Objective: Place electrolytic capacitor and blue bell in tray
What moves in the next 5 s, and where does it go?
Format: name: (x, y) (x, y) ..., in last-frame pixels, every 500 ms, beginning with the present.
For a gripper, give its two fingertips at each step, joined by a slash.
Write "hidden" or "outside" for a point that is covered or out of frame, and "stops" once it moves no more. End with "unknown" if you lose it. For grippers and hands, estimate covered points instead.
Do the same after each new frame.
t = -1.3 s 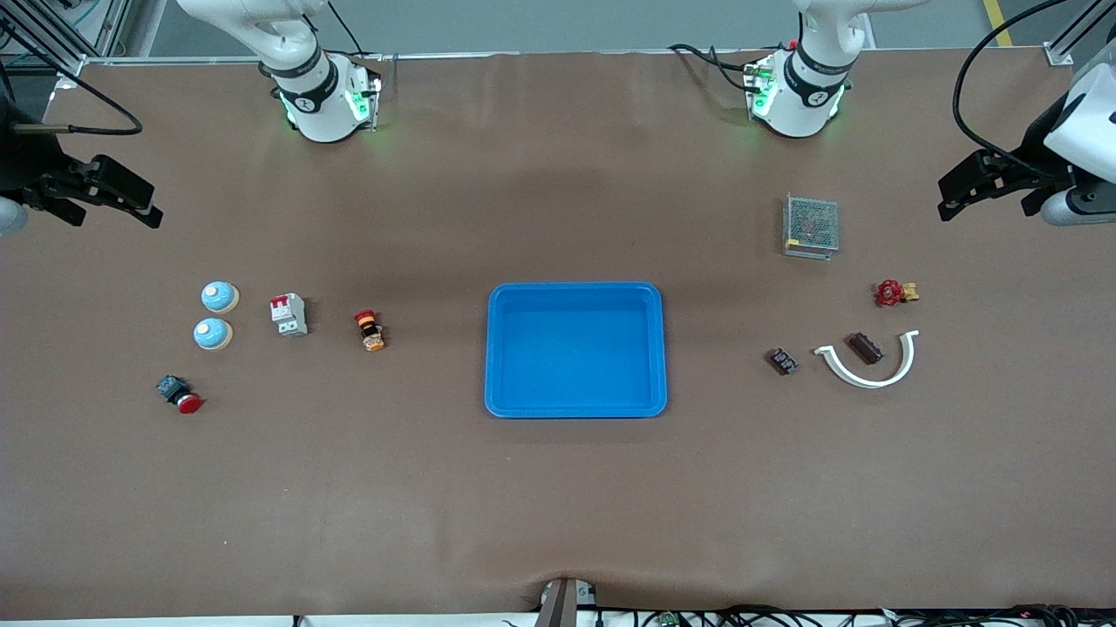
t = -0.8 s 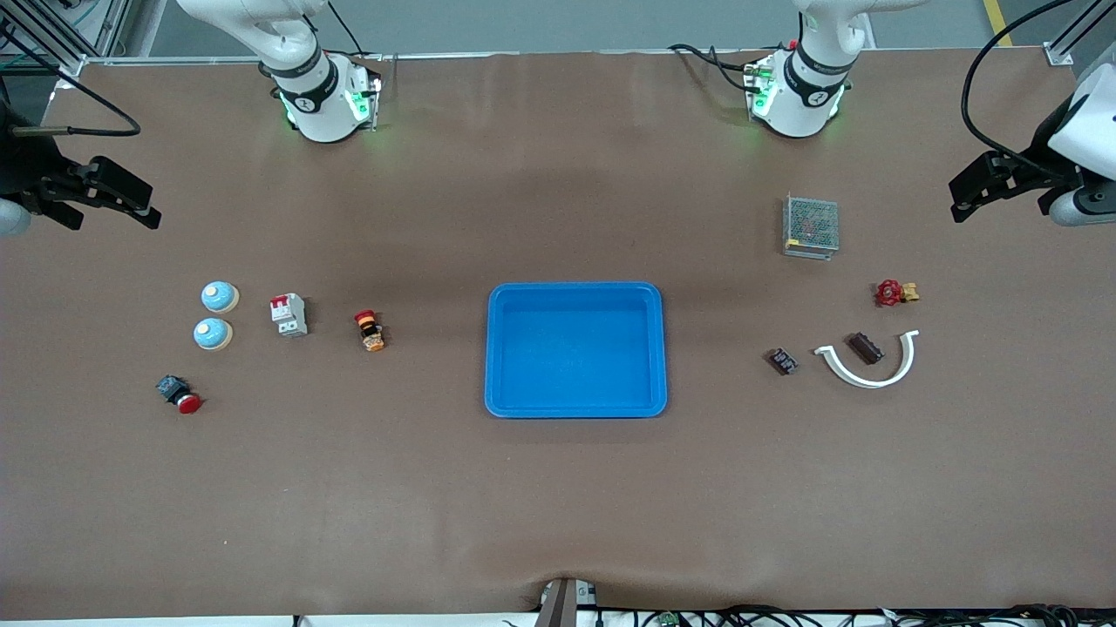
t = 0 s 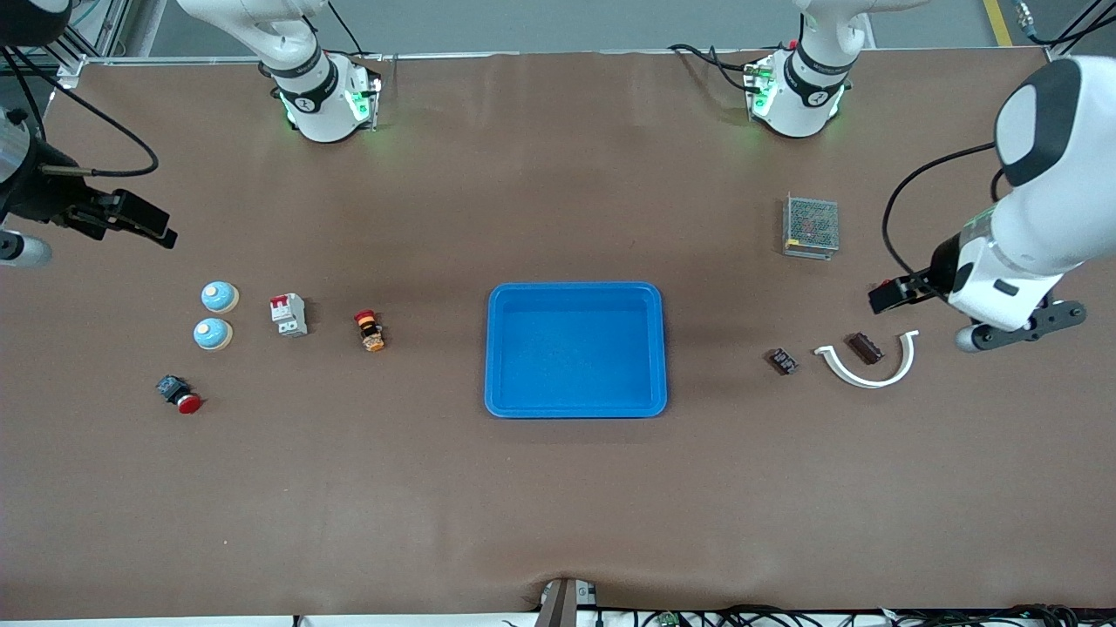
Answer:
black electrolytic capacitor: (781, 362) (781, 362) (781, 362) (781, 362) (781, 362) (781, 362) (750, 362) (681, 352) (635, 340) (619, 336) (620, 336)
robot's left gripper: (877, 306)/(936, 289) (830, 337)/(873, 313) (788, 358)/(819, 334) (774, 365)/(797, 345) (769, 370)/(790, 351) (775, 364)/(786, 354) (753, 368)/(764, 357) (673, 352)/(684, 340) (624, 337)/(634, 324) (611, 344)/(628, 323) (631, 355)/(659, 318)
robot's right gripper: (108, 234)/(172, 242) (128, 270)/(186, 277) (170, 294)/(224, 297) (197, 296)/(247, 296) (179, 292)/(227, 291) (172, 297)/(220, 295) (179, 297)/(223, 295) (190, 294)/(232, 292) (196, 293)/(237, 291) stops

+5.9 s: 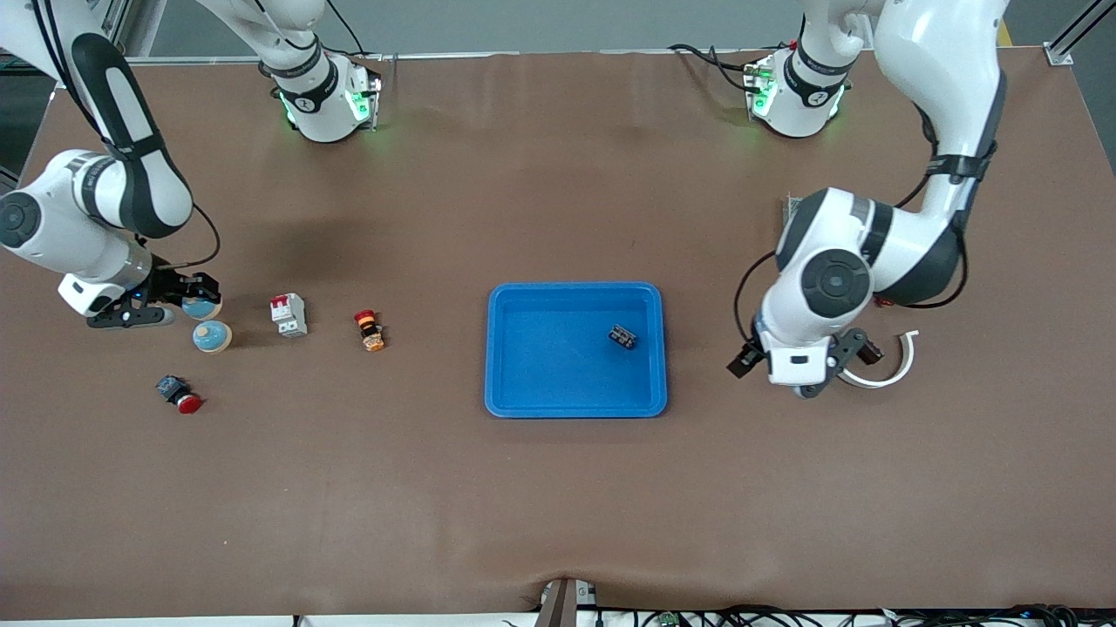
blue bell: (201, 303) (209, 312) (243, 317) (340, 312) (421, 306) (486, 310) (518, 320) (529, 321) (533, 320) stops
dark brown electrolytic capacitor: (865, 348) (865, 348) (865, 348) (865, 348) (865, 348) (865, 348) (866, 349) (841, 354) (786, 361) (732, 369) (676, 376)
robot's left gripper: (741, 362)/(775, 325) (804, 358)/(839, 322) (859, 367)/(890, 331) (871, 358)/(897, 327) (861, 360)/(882, 335) (859, 357)/(878, 335) (861, 350)/(871, 338) (864, 353)/(873, 342) (827, 357)/(836, 345) (747, 371)/(754, 357) (666, 377)/(673, 363)
robot's right gripper: (185, 302)/(216, 299) (174, 311)/(206, 307) (223, 316)/(257, 319) (324, 302)/(356, 312) (407, 290)/(436, 304) (480, 299)/(506, 316) (505, 308)/(530, 326) (517, 306)/(542, 323) (523, 299)/(548, 315) stops

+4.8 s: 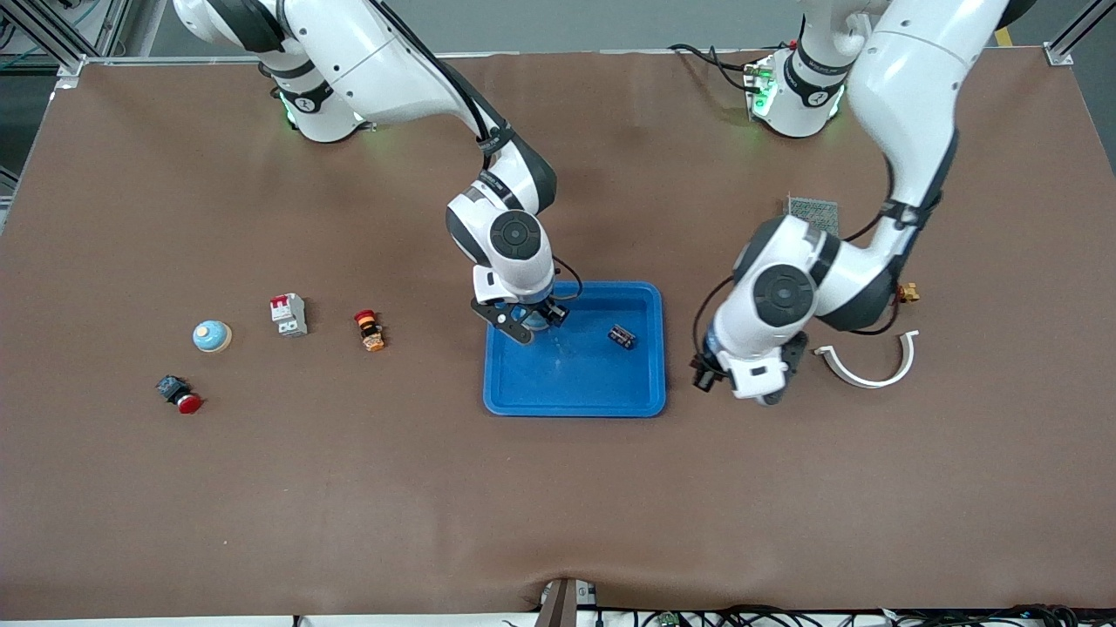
dark brown electrolytic capacitor: (704, 373) (649, 380) (624, 380) stops
robot's left gripper: (699, 372)/(706, 359) (644, 381)/(651, 368) (621, 381)/(628, 368) (613, 392)/(629, 362) (636, 412)/(656, 369) (701, 398)/(733, 356) (782, 360)/(829, 322) (837, 324)/(894, 291) (902, 265)/(977, 249) (940, 220)/(1017, 212) (938, 214)/(1014, 207)
robot's right gripper: (526, 303)/(550, 320) (518, 305)/(551, 330) (521, 316)/(556, 342) (502, 325)/(539, 349) (437, 362)/(483, 376) (364, 378)/(417, 378) (271, 386)/(324, 379) (257, 367)/(307, 362) (228, 352)/(275, 350) (189, 344)/(236, 342) (170, 337)/(215, 336)

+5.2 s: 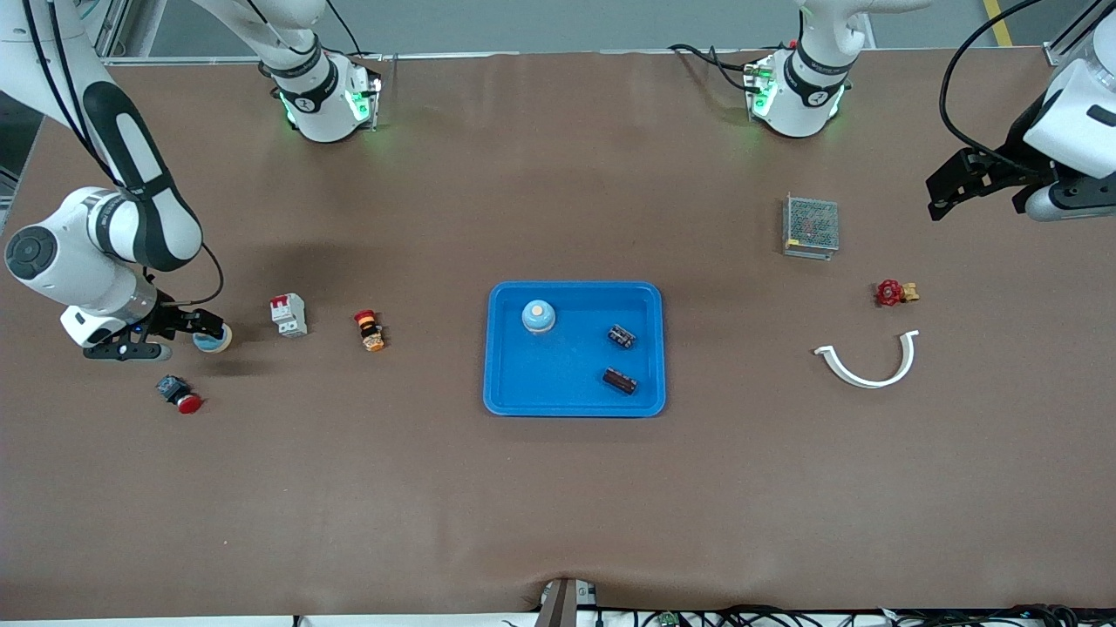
blue bell: (213, 334) (213, 334) (213, 334) (213, 334) (214, 334) (200, 337) (223, 342) (290, 346) (367, 351) (444, 355) (479, 359)
robot's left gripper: (935, 215)/(1011, 208) (921, 217)/(994, 211) (916, 221)/(988, 216) (914, 223)/(986, 217) (914, 223)/(985, 218) (917, 224)/(989, 218) (924, 225)/(995, 218) stops
robot's right gripper: (173, 336)/(218, 335) (190, 338)/(233, 337) (190, 338)/(233, 338) (198, 340)/(228, 339) (199, 339)/(229, 339) (187, 337)/(218, 336) (201, 343)/(234, 346) (284, 340)/(315, 350) (361, 339)/(390, 355) (433, 345)/(459, 365) (495, 345)/(517, 369)

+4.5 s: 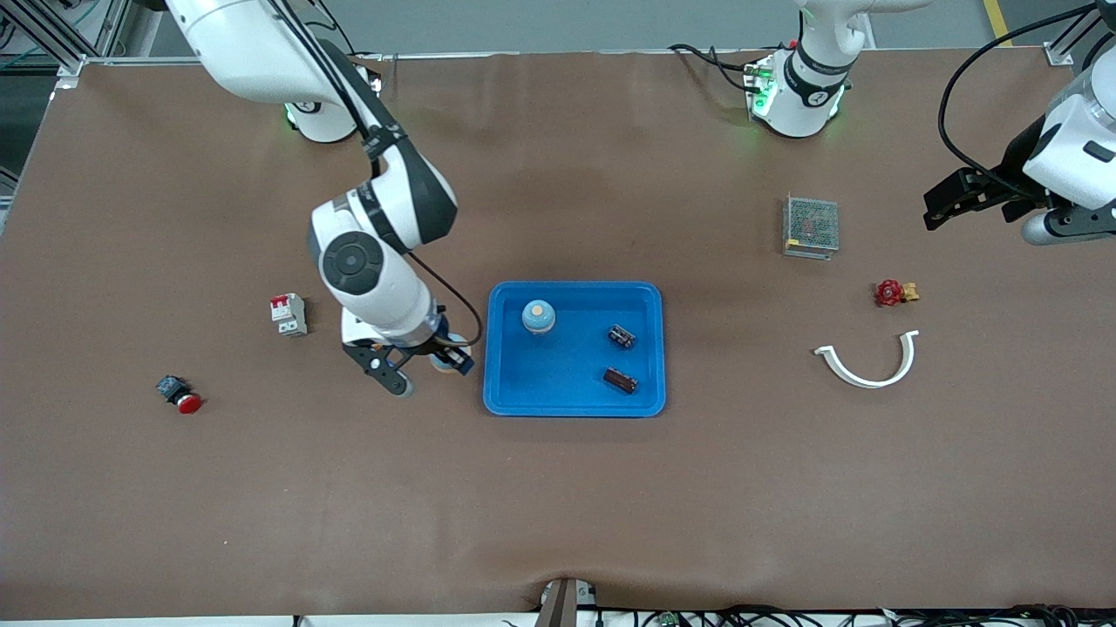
blue bell: (450, 355) (481, 359) (513, 363) (539, 366) stops
robot's right gripper: (439, 345)/(465, 366) (498, 345)/(520, 369) (529, 348)/(548, 373) (532, 351)/(550, 376) (530, 354)/(549, 378) (523, 350)/(550, 384) (501, 360)/(535, 392) (455, 370)/(499, 391) (390, 399)/(443, 399) (296, 412)/(352, 400) (207, 405)/(261, 390)

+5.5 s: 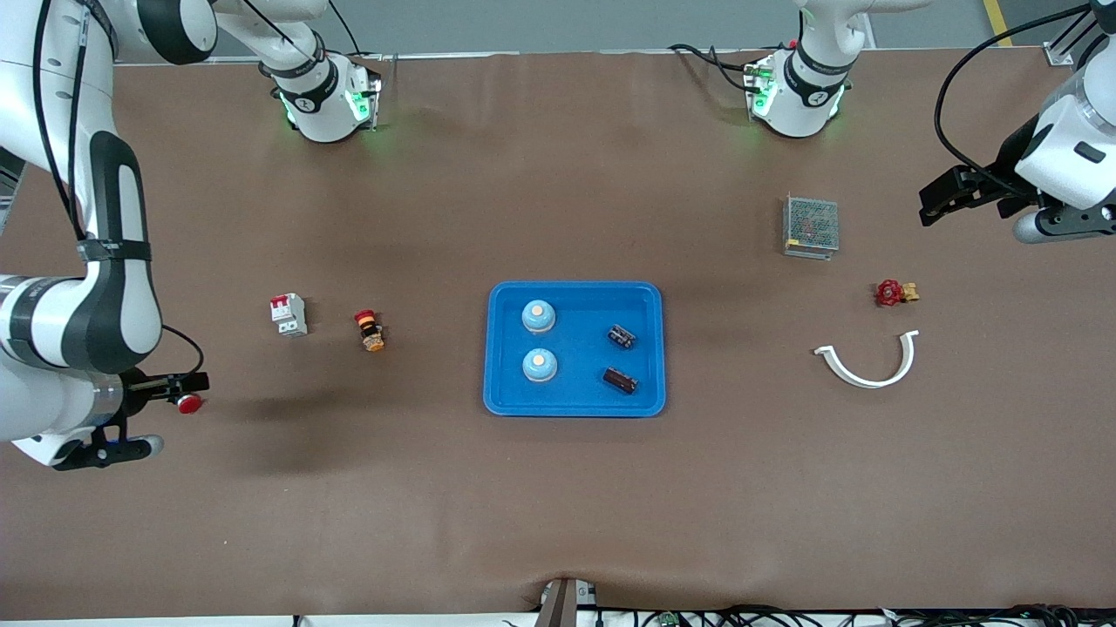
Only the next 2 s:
robot's right gripper: (149, 391)/(204, 383) (88, 345)/(149, 338) (49, 282)/(115, 282) (72, 240)/(138, 243) (68, 215)/(136, 218)

